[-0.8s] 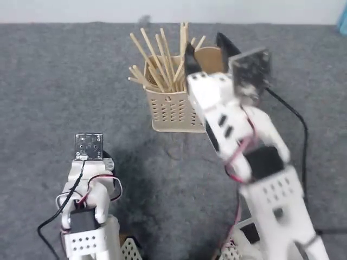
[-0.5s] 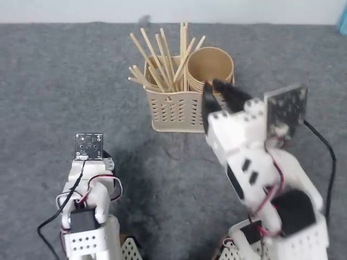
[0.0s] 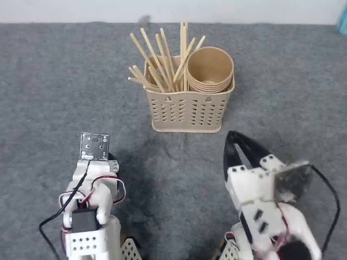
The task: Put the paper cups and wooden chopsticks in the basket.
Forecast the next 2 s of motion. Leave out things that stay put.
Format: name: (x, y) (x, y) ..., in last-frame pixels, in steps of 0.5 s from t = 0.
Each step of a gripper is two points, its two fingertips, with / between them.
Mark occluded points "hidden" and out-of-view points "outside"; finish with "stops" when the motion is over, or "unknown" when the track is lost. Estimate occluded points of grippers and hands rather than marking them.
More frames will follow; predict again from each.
left gripper: (106, 157)/(109, 157) (106, 155)/(109, 155) (108, 172)/(112, 172) stops
right gripper: (228, 133)/(231, 131) (231, 164)/(234, 163) (243, 181)/(246, 180) stops

